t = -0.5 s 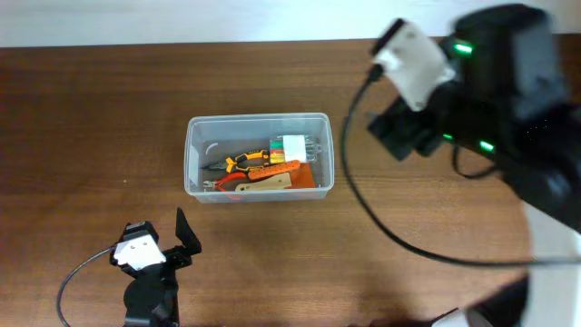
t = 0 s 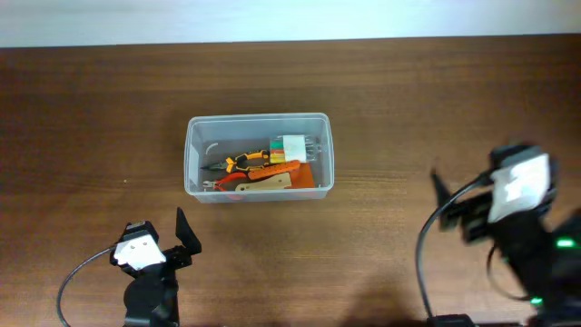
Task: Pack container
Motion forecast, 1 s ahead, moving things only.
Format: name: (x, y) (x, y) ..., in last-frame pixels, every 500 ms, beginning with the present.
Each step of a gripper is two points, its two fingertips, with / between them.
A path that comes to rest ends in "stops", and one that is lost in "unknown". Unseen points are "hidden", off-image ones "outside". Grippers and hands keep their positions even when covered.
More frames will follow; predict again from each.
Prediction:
robot's right gripper: (436, 160)/(504, 132) (397, 232)/(443, 222) (390, 240)/(432, 233)

